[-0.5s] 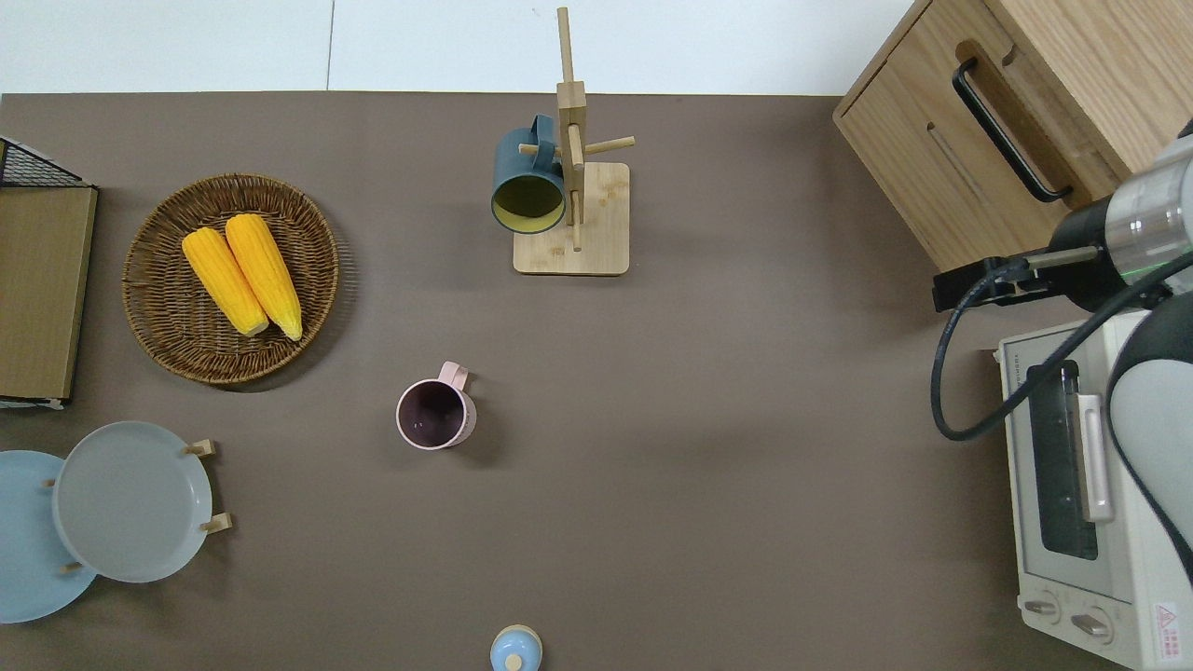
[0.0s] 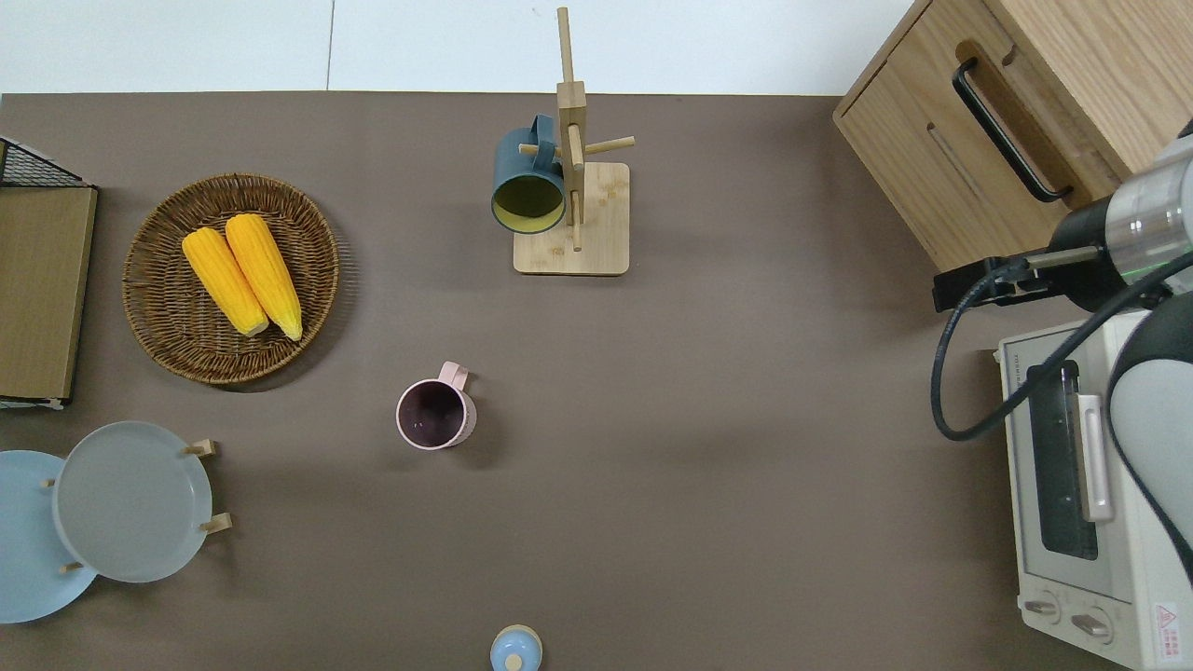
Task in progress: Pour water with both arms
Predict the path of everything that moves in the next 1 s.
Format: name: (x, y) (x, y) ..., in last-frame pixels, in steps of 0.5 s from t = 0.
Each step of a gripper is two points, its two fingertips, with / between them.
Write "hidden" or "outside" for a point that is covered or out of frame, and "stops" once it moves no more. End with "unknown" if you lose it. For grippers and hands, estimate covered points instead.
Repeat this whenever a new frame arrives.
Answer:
left gripper: outside (132, 339)/(123, 322) (203, 344)/(197, 347)

